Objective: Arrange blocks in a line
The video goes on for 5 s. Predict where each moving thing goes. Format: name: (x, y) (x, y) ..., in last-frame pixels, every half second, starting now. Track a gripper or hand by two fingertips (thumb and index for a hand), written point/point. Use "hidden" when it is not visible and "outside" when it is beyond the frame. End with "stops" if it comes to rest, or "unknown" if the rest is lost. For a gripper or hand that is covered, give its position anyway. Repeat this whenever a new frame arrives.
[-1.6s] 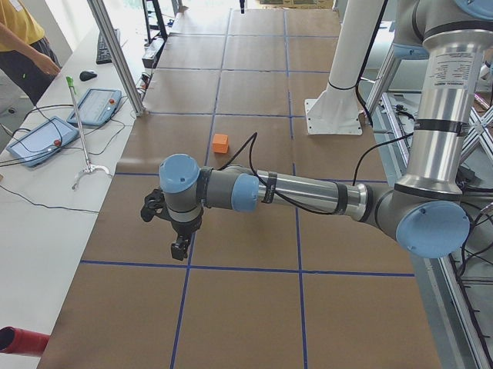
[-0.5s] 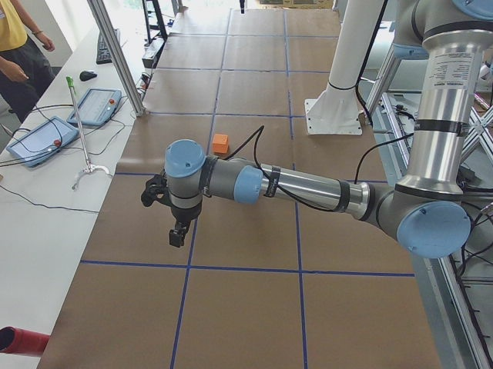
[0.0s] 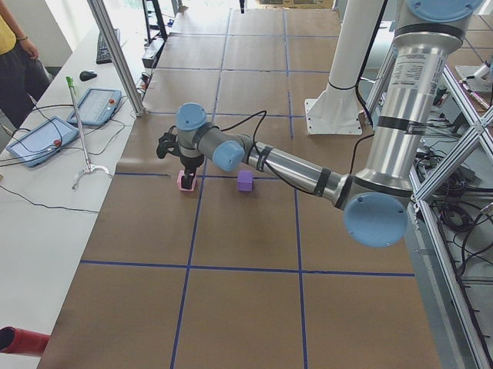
orange cube: hidden hidden (220, 143) (220, 143) (220, 143) (220, 143) (219, 142) (216, 138) (214, 143) (211, 160) (209, 173)
human hand on the left: outside outside (48, 44)/(47, 49) (37, 50)/(37, 55) (26, 57)/(27, 61) (16, 66)/(16, 70) (17, 66)/(17, 70) (39, 50)/(39, 54) (49, 41)/(49, 47) (45, 43)/(46, 48) (43, 44)/(44, 49)
human hand on the right: (32, 56)/(35, 59) (47, 39)/(51, 42) (60, 25)/(66, 28) (57, 29)/(63, 32) (52, 33)/(57, 36) (40, 40)/(44, 43) (32, 44)/(35, 47) outside outside outside outside
robot's left gripper: (189, 187)/(197, 167) (212, 143)/(218, 127) (225, 139)/(230, 126) (223, 145)/(228, 132) (221, 149)/(225, 135) (218, 153)/(222, 140) (217, 153)/(221, 142) (218, 151)/(220, 142) (208, 149)/(209, 140) (205, 172)/(208, 162) (206, 185)/(208, 175)

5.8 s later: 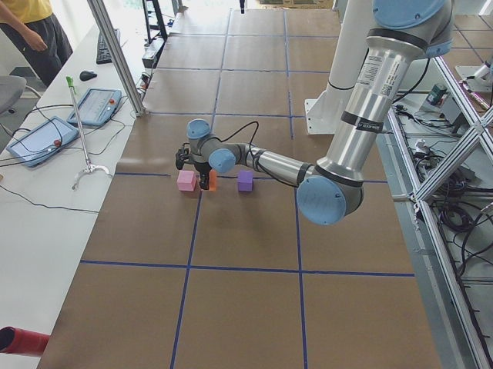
robot's left gripper: (206, 189)/(208, 179) (213, 188)/(215, 178) (215, 187)/(217, 178) (215, 189)/(217, 179) (216, 192)/(218, 179) (214, 191)/(217, 174) (210, 182)/(213, 165) (204, 180)/(207, 162) (170, 211)/(181, 190) (159, 260)/(172, 233) (169, 271)/(179, 243)

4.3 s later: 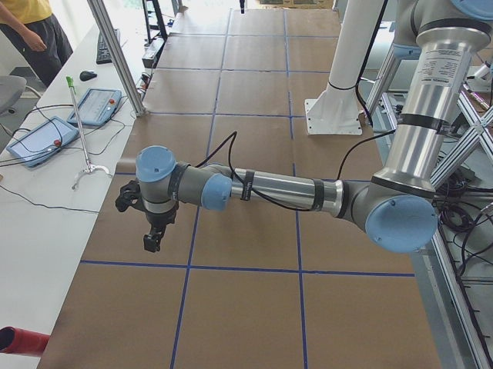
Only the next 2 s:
robot's left gripper: (157, 246)/(171, 222) (165, 269)/(177, 241) (175, 274)/(184, 245) (178, 279)/(189, 251) (180, 277)/(191, 249)

